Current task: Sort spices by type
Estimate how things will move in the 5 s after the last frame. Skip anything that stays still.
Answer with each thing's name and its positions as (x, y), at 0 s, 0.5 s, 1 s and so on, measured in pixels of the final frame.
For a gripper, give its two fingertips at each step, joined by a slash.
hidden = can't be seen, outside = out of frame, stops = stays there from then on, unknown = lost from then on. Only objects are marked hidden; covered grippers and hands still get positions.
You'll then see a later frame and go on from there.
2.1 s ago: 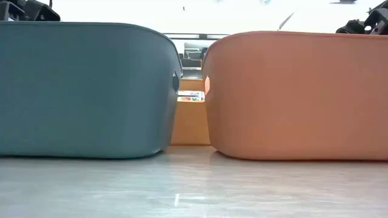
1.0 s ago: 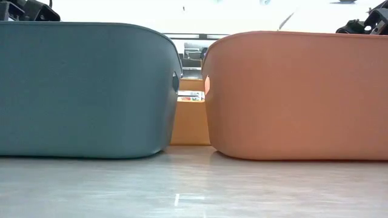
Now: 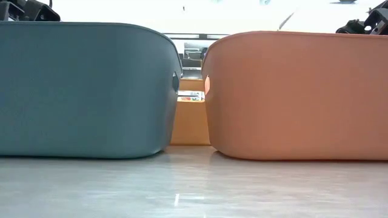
right gripper: (330, 51)/(349, 51) (330, 51)/(349, 51) (325, 50)/(346, 50) (303, 45)/(331, 48) (291, 56)/(320, 61) (290, 72)/(316, 74) (290, 89)/(314, 90) (292, 101)/(308, 101) (296, 82)/(307, 82) (317, 42)/(328, 46) (332, 49)/(345, 54)

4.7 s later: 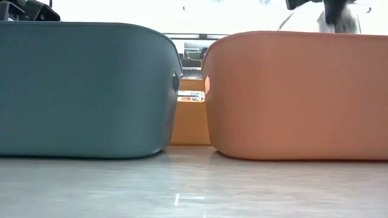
right gripper: (330, 24)/(341, 31) (334, 66)/(347, 69) (336, 100)/(353, 100) (335, 100)/(360, 100) (333, 100)/(367, 100) (327, 80)/(358, 80) (321, 64)/(352, 64) outside outside outside outside

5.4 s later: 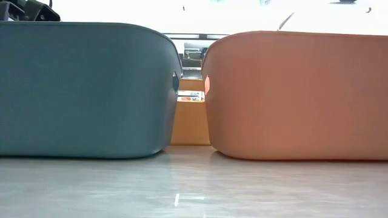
right gripper: outside outside outside outside outside (358, 31)/(370, 31) (346, 85)/(361, 85) (314, 73)/(333, 74) (283, 61)/(304, 63) (258, 50)/(282, 53) (259, 44)/(280, 45)

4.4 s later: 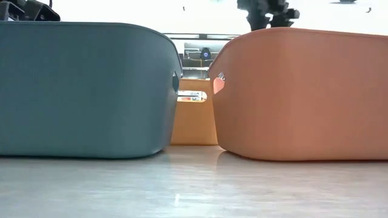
right gripper: (258, 51)/(282, 54) (259, 45)/(280, 47) (261, 39)/(279, 39) (274, 56)/(294, 56) (288, 73)/(309, 73) (270, 68)/(292, 72) (262, 64)/(282, 70) stops

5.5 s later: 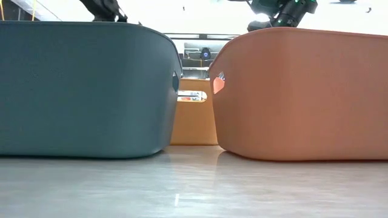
left gripper: outside (156, 62)/(166, 59) (161, 82)/(173, 80) (159, 97)/(171, 97) (158, 97)/(170, 97) (158, 97)/(171, 97) (159, 99)/(175, 98) (161, 99)/(180, 97) (163, 100)/(186, 95) (165, 103)/(189, 98) (168, 111)/(187, 107)
right gripper: (261, 64)/(280, 70) (261, 64)/(280, 70) (261, 64)/(280, 70) (261, 64)/(280, 70) (261, 64)/(280, 70) (261, 64)/(280, 70) (259, 61)/(280, 67) (252, 48)/(278, 54) (245, 35)/(277, 41) (241, 27)/(276, 33) (241, 27)/(276, 33)

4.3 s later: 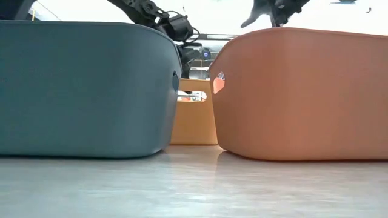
left gripper: (164, 100)/(189, 94) (167, 108)/(188, 104) (170, 116)/(187, 113) (171, 121)/(185, 120) (168, 114)/(181, 113) (165, 98)/(179, 97) (141, 70)/(158, 67) outside outside outside outside
right gripper: (241, 27)/(276, 33) (241, 27)/(276, 33) (241, 27)/(276, 33) (241, 27)/(276, 33) (241, 28)/(276, 34) (241, 28)/(276, 35) (241, 30)/(276, 36) (237, 37)/(269, 44) (235, 47)/(263, 54) (236, 54)/(259, 62) (236, 56)/(258, 64)

